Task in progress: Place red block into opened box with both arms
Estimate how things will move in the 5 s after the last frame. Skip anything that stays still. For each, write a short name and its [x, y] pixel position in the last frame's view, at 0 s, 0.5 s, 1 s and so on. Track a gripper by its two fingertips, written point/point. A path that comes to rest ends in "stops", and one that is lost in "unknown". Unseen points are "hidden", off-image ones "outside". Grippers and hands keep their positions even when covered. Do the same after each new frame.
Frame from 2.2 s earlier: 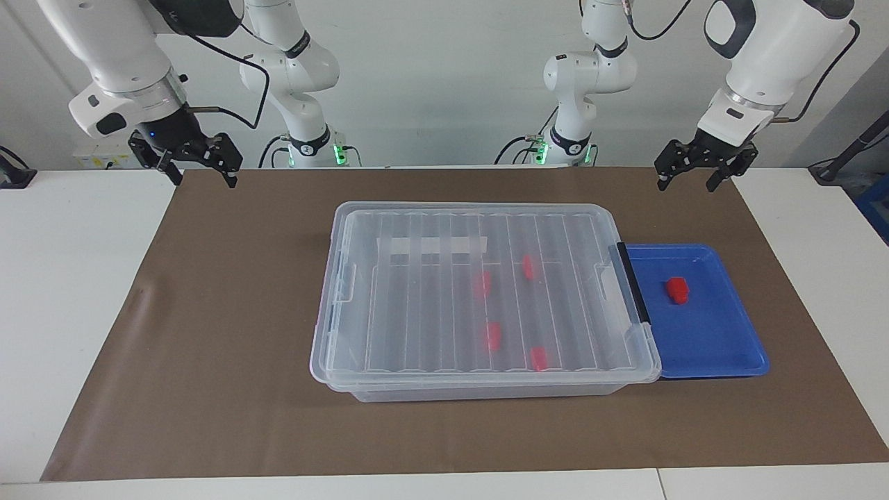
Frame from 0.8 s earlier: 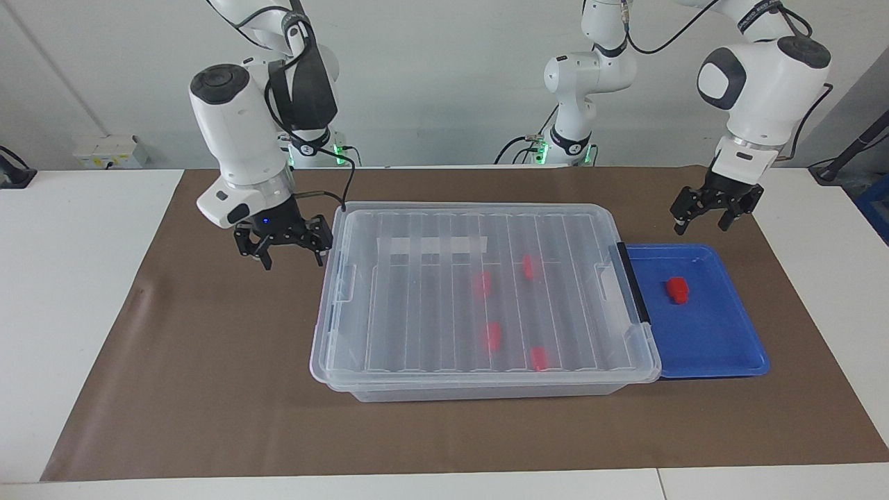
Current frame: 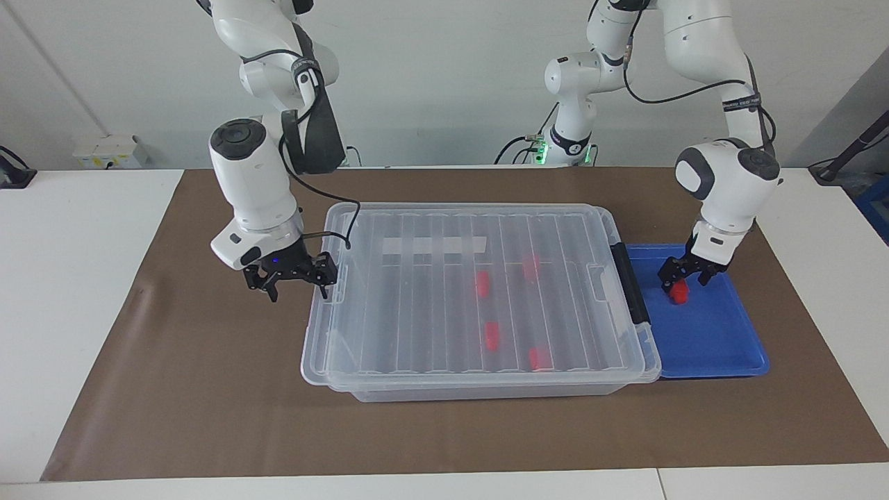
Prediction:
clear plastic box lid: [472, 293] [434, 293] [400, 293] [373, 292] [356, 292] stops
red block: [678, 289] [680, 291] [686, 285] [686, 266] [652, 250] [592, 269] [563, 294] [551, 309] stops
robot's left gripper: [669, 289]/[702, 282] [667, 295]/[698, 289] [675, 295]/[688, 292] [682, 265]/[696, 262] [637, 252]/[650, 247] [586, 273]/[599, 268] [551, 302]/[564, 298] [544, 315]/[557, 312] [544, 317]/[558, 313] [541, 308]/[575, 297] [558, 270]/[593, 256]
robot's right gripper: [277, 298]/[323, 295] [235, 302]/[283, 301] [204, 299]/[252, 300] [180, 294]/[230, 296] [158, 288]/[209, 291] [154, 283]/[206, 286] [154, 239]/[205, 243] [160, 185]/[212, 190] [163, 187]/[215, 192] stops

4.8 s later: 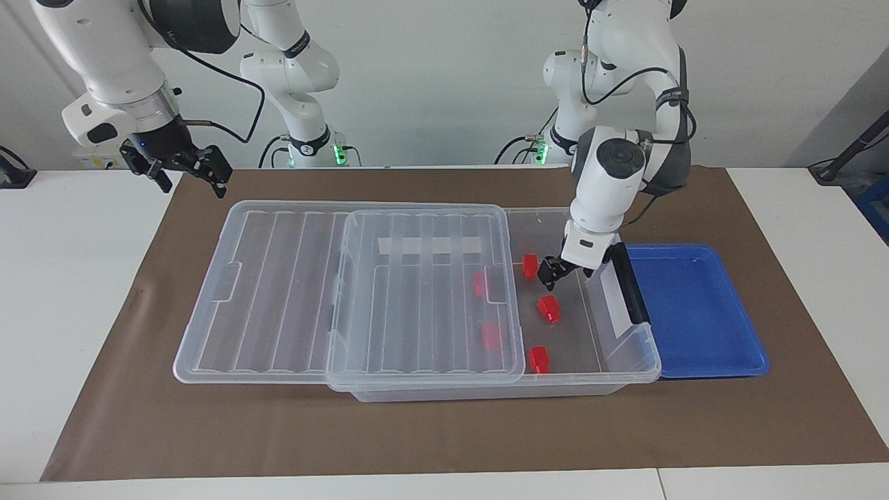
robot's left gripper: [551, 288]/[586, 276] [565, 253]/[602, 239] [606, 227]/[646, 211] [673, 228]/[717, 217] [664, 230]/[707, 221] [661, 231]/[704, 222] [654, 232]/[695, 224] [654, 232]/[695, 224] [654, 232]/[695, 224] [654, 231]/[695, 223] [657, 222]/[699, 214]

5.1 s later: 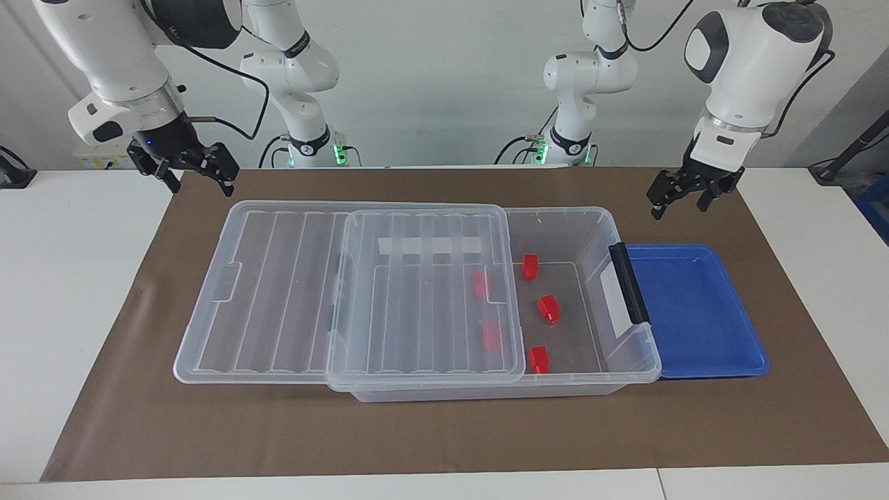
clear plastic box lid: [354, 292] [354, 292] [354, 292] [354, 292] [354, 292] [366, 292] [407, 293] [447, 293] [470, 293] [473, 293] [480, 293]
robot's left gripper: [659, 215]/[701, 208] [659, 196]/[702, 189] stops
robot's right gripper: [178, 189]/[228, 192] [178, 189]/[228, 192] [179, 190]/[227, 193] [147, 233]/[154, 233] [163, 293]/[163, 293] [199, 312]/[199, 312] [245, 313]/[246, 313] [290, 308]/[291, 308] [308, 306]/[308, 306] [315, 304]/[316, 304] [321, 303]/[321, 303]

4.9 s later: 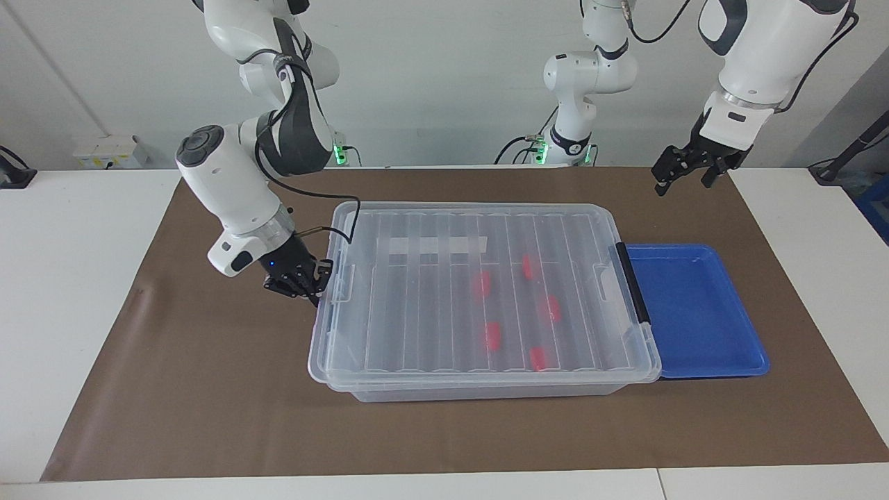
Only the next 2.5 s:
robot's right gripper: [319, 303]/[320, 303] [321, 302]/[322, 302] [250, 287]/[281, 285] [191, 190]/[241, 197] [183, 174]/[231, 180] [185, 175]/[234, 179]

